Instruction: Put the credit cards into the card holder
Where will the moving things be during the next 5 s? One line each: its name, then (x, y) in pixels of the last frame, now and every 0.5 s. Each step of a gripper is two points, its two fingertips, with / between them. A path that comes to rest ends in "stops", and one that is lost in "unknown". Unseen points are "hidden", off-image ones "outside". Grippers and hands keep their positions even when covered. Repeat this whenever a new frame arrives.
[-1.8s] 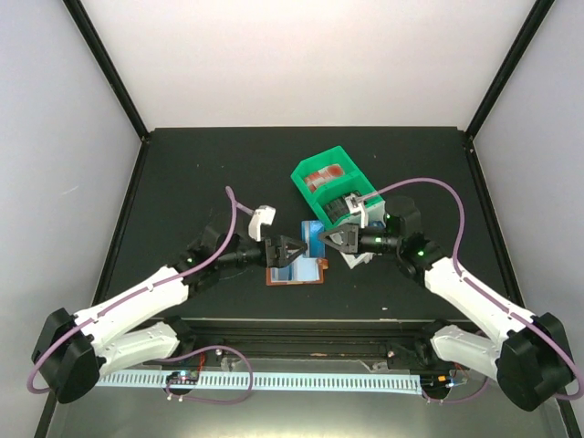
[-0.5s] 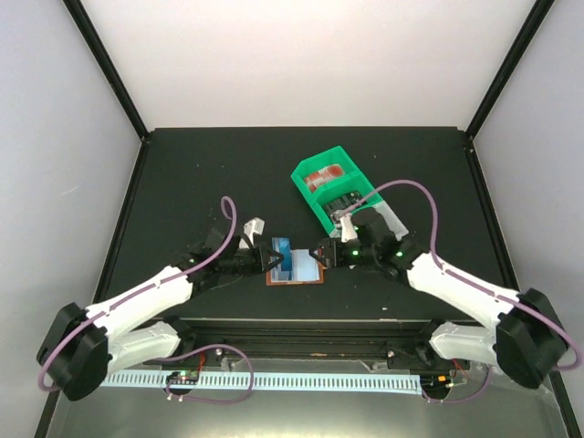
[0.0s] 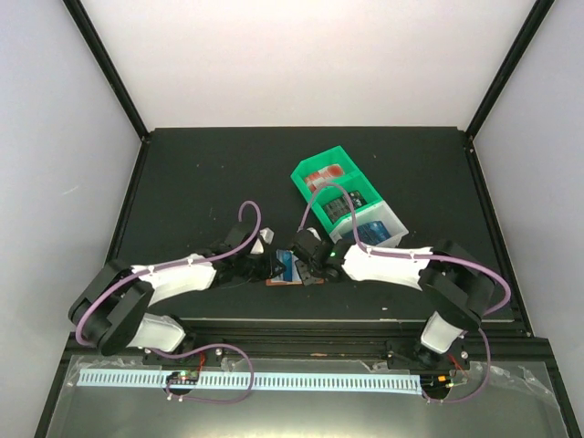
blue credit card: (285, 266) (288, 266) (290, 266) (291, 266) (291, 265) (291, 265) (293, 265) (296, 266) (291, 268) (287, 269) (287, 269)
brown leather card holder: (295, 268) (296, 268) (297, 267) (297, 267) (297, 267) (297, 267) (297, 268) (297, 269) (290, 270) (282, 271) (282, 271)
left gripper: (285, 266)/(284, 270) (290, 266)/(289, 270) (293, 266)/(291, 270) (295, 266)/(293, 270) (295, 266)/(293, 269) (294, 265)/(292, 268) (298, 265)/(296, 268) (304, 265)/(302, 268) (300, 265)/(297, 271) (295, 265)/(292, 273) (289, 266)/(287, 276)

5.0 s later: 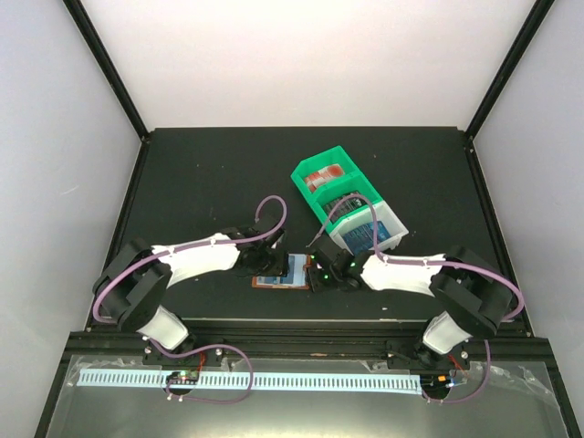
blue credit card: (287, 269) (292, 269) (296, 270) (295, 270) (300, 270) (307, 269) (308, 268) (306, 268) (308, 270) stops
brown leather card holder: (282, 271) (281, 271) (284, 273) (284, 273) (290, 272) (298, 271) (300, 270) (297, 272) (300, 276) (302, 279) (298, 280)
left gripper: (288, 266)/(287, 276) (296, 267)/(291, 276) (299, 266)/(293, 276) (281, 261)/(277, 271) (274, 262)/(270, 272) (277, 261)/(272, 271) (279, 260)/(274, 269) (284, 259)/(275, 268) (283, 265)/(271, 274) (286, 266)/(273, 282) (282, 265)/(269, 279)
right gripper: (310, 287)/(314, 292) (305, 287)/(308, 291) (309, 280)/(313, 285) (304, 276)/(307, 280) (307, 275)/(311, 278) (311, 271)/(315, 275) (313, 272)/(317, 275) (309, 276)/(313, 279) stops

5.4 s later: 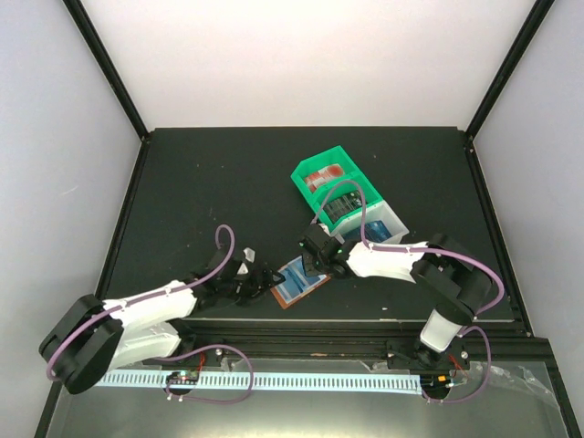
brown leather card holder: (299, 279) (300, 276) (303, 271) (306, 272) (306, 277) (308, 279) (315, 276) (315, 275) (316, 275) stops
left gripper: (285, 276)/(282, 281) (290, 273)/(288, 278) (295, 264)/(292, 269) (300, 258)/(298, 263) (304, 262)/(301, 266) (311, 265)/(308, 269) (315, 269)/(310, 274) (319, 264)/(316, 268) (322, 265)/(318, 270) stops
right gripper: (306, 275)/(309, 277) (309, 266)/(312, 270) (309, 266)/(312, 270) (309, 269)/(312, 274) (324, 269)/(326, 275) (326, 272)/(328, 277) (331, 270)/(333, 276) (327, 276)/(330, 282) (332, 275)/(335, 281) (338, 275)/(339, 280) (337, 275)/(339, 280)

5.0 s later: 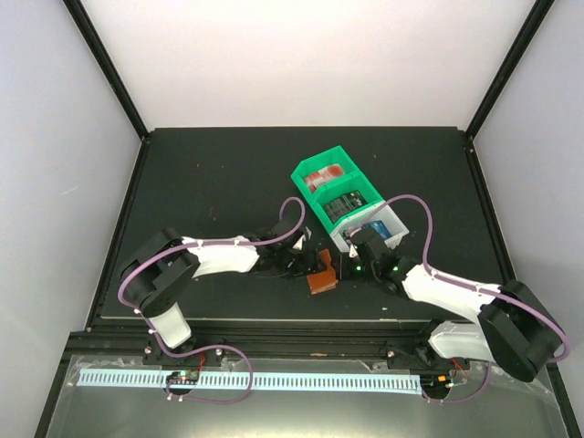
brown leather card holder: (320, 273) (318, 275) (309, 275) (307, 275) (306, 275) (306, 275) (307, 272) (308, 270) (309, 268) (313, 265) (316, 264)
left gripper: (327, 266)/(321, 272) (322, 267)/(318, 274) (306, 271)/(302, 278) (308, 270)/(303, 278) (308, 270)/(304, 277) (308, 270)/(304, 277) (307, 269)/(303, 277) (307, 268)/(302, 276) (307, 267)/(302, 275) (310, 265)/(305, 274) (311, 265)/(306, 273)
right gripper: (337, 275)/(339, 280) (335, 278)/(338, 284) (326, 277)/(329, 283) (322, 277)/(325, 283) (322, 275)/(325, 281) (322, 275)/(324, 280) (319, 273)/(321, 278) (315, 270)/(317, 275) (312, 268)/(314, 273) stops

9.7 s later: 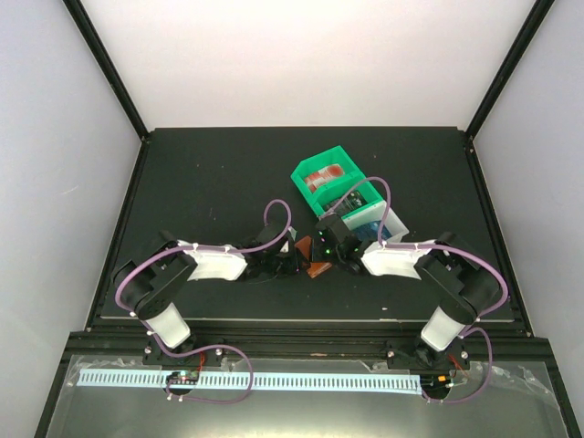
left gripper: (310, 264)/(305, 271) (309, 262)/(304, 270) (307, 261)/(302, 269) (302, 257)/(298, 264) (299, 255)/(296, 260) (299, 254)/(296, 259) (299, 253)/(295, 258) (299, 252)/(295, 257) (300, 249)/(295, 254) (301, 244)/(297, 248) (302, 240)/(298, 245)

